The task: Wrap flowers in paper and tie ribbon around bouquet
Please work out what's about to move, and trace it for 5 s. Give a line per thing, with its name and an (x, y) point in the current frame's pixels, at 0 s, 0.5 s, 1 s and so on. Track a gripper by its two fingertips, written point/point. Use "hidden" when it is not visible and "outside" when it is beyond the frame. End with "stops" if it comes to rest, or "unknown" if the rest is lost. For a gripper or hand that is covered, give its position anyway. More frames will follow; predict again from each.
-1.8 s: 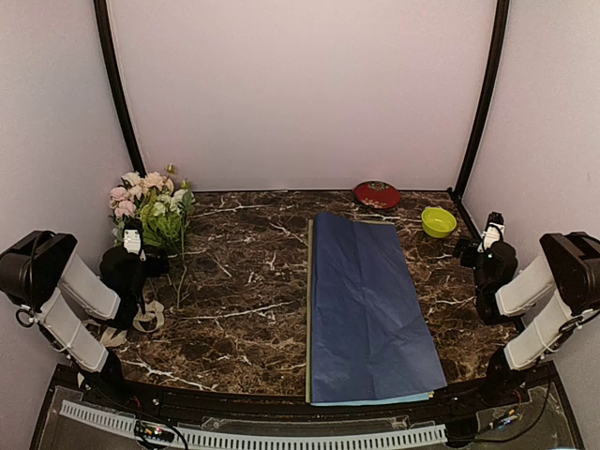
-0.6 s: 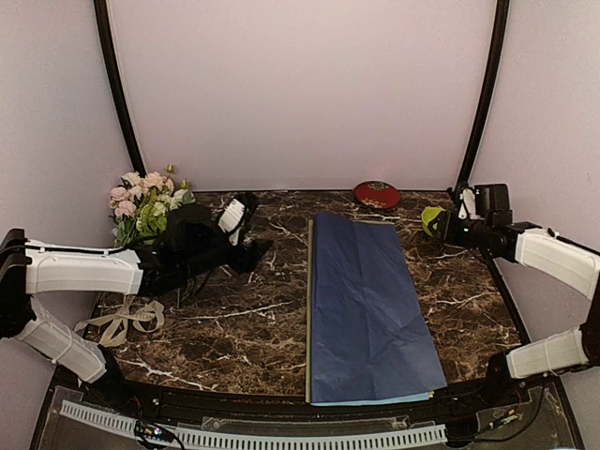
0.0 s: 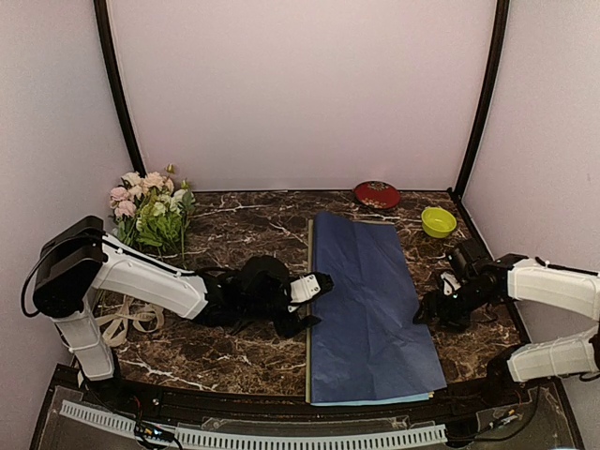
blue wrapping paper: (367, 311) (365, 310) (365, 303) (366, 296) (363, 292) (341, 285) (319, 290) (313, 299) (318, 299) stops
robot's left gripper: (308, 296)/(319, 321) (307, 302)/(318, 327) (304, 300)/(315, 326) (350, 285)/(360, 337) (351, 284)/(363, 311) (275, 259)/(275, 259) (205, 247)/(205, 247) (203, 269)/(203, 269) (210, 274)/(211, 274) (182, 255)/(205, 260) (205, 260)/(227, 266)
robot's right gripper: (414, 320)/(435, 327) (412, 328)/(419, 333) (409, 317)/(409, 317) (399, 255)/(399, 256) (376, 233)/(376, 233) (386, 198)/(410, 212) (392, 218)/(423, 223) (403, 257)/(434, 254) (419, 271)/(450, 269) (424, 278)/(456, 275) (396, 266)/(425, 261)

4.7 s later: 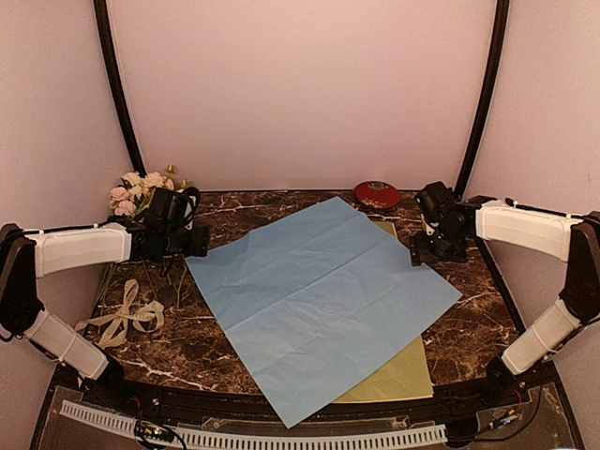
peach rose stem: (139, 220) (139, 220) (139, 220) (139, 220) (139, 220) (139, 220) (139, 220) (139, 220) (138, 220) (138, 220) (129, 165)
robot's left gripper: (185, 235)/(210, 240) (205, 268)/(228, 275) (148, 233)/(167, 226) (127, 224)/(148, 215) (108, 250)/(130, 247) (115, 250)/(123, 251) (117, 247)/(121, 247) (119, 253)/(125, 254) (118, 259)/(120, 259) (118, 259)/(119, 260) (109, 231)/(110, 231)
robot's right gripper: (415, 258)/(446, 254) (397, 278)/(425, 272) (397, 268)/(424, 263) (397, 274)/(423, 268) (388, 280)/(413, 273) (386, 283)/(411, 274) (386, 284)/(411, 275) (386, 285)/(411, 276) (386, 286)/(411, 276) (386, 286)/(411, 277) (385, 281)/(411, 272)

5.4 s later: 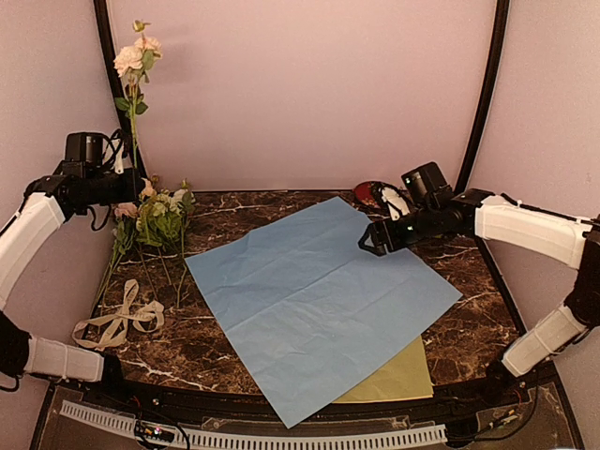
peach rose stem: (135, 114) (252, 104) (288, 136) (302, 180) (312, 224) (318, 238) (322, 242) stops
robot's left gripper: (143, 185)/(144, 185) (266, 199)/(266, 199) (290, 212)/(290, 212) (269, 217)/(288, 224) (231, 240)/(253, 238) (232, 247)/(254, 245) (231, 250)/(253, 249) (193, 236)/(220, 231) (175, 254)/(188, 247) (175, 259)/(183, 255) (173, 258)/(179, 254)
robot's right gripper: (359, 245)/(382, 238) (273, 173)/(281, 170) (270, 185)/(271, 185) (302, 203)/(303, 203) (306, 262)/(307, 262) (309, 264)/(309, 265) (309, 267)/(319, 273) (325, 231)/(341, 239) (339, 240)/(356, 244) (341, 245)/(359, 248) (341, 248)/(359, 251)

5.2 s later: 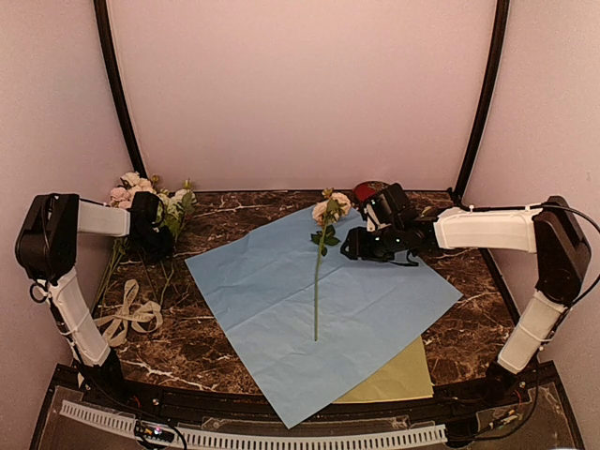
green hydrangea bunch: (160, 228) (160, 228) (160, 228) (153, 211) (179, 165) (251, 152) (287, 174) (298, 216) (299, 238) (299, 247) (299, 247)
robot's left gripper: (166, 255)/(172, 251) (165, 248)/(170, 245) (169, 251)/(171, 250) (160, 239)/(160, 238) (177, 183)/(177, 183) (280, 196)/(280, 196) (269, 197)/(286, 194) (213, 235)/(240, 228) (205, 241)/(232, 235) (181, 241)/(205, 232) (163, 256)/(181, 251)
robot's right gripper: (342, 250)/(360, 252) (342, 254)/(360, 256) (342, 255)/(360, 256) (344, 257)/(362, 258) (330, 231)/(346, 229) (261, 237)/(271, 229) (277, 232)/(278, 232) (296, 280)/(297, 280) (293, 280)/(304, 283) (308, 248)/(324, 250) (318, 251)/(334, 251)

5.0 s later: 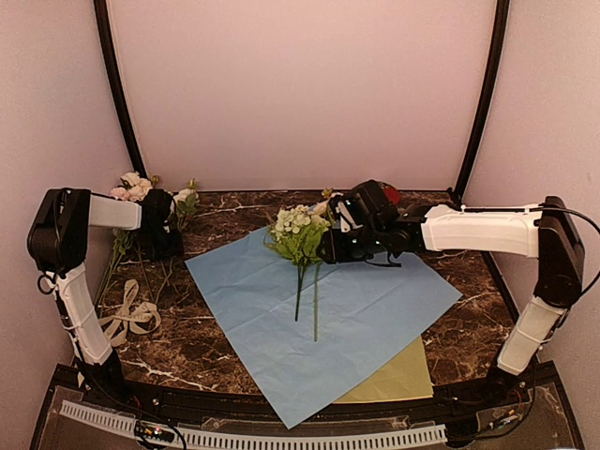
white rose stem: (178, 228) (174, 230) (240, 169) (298, 135) (338, 160) (358, 213) (344, 240) (338, 247) stops
robot's left gripper: (164, 258)/(180, 253) (174, 252)/(174, 252) (215, 186)/(216, 186) (290, 211)/(290, 212) (292, 211)/(308, 222) (275, 244)/(285, 248) (276, 280)/(282, 283) (284, 283)/(290, 286) (293, 280)/(298, 282) (205, 219)/(222, 217) (118, 246)/(134, 240)
robot's right gripper: (318, 252)/(334, 251) (319, 255)/(336, 254) (307, 225)/(321, 223) (287, 193)/(296, 192) (314, 197)/(315, 198) (344, 238)/(345, 238) (337, 248)/(342, 252) (341, 252)/(352, 258) (343, 247)/(354, 251) (365, 230)/(378, 232) (383, 237)/(398, 236)

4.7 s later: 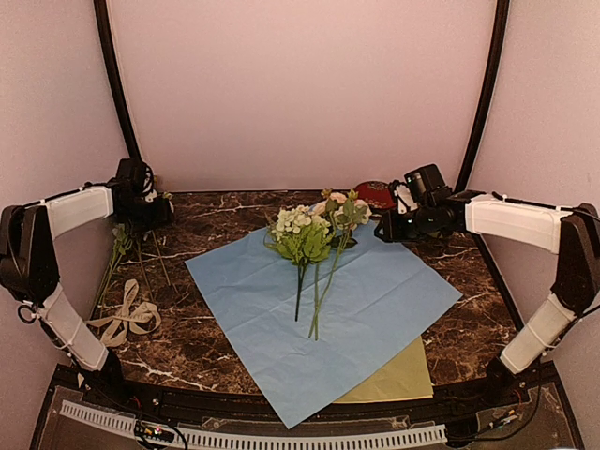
pink rose stem: (118, 236) (118, 236) (117, 233) (105, 208) (110, 165) (215, 182) (266, 242) (270, 256) stops
robot's left gripper: (156, 225)/(175, 218) (110, 252)/(121, 249) (109, 270)/(115, 269) (110, 266)/(110, 266) (111, 203)/(112, 203) (222, 202)/(223, 201) (280, 270)/(281, 270) (283, 275)/(291, 269) (252, 264)/(278, 252) (128, 220)/(150, 209) (130, 251)/(145, 246)
robot's right gripper: (376, 233)/(390, 233) (385, 238)/(400, 237) (387, 240)/(402, 240) (387, 243)/(402, 243) (385, 241)/(400, 241) (372, 215)/(385, 216) (373, 223)/(387, 223) (374, 224)/(388, 224) (374, 224)/(388, 224) (373, 226)/(388, 225) (373, 234)/(389, 232)

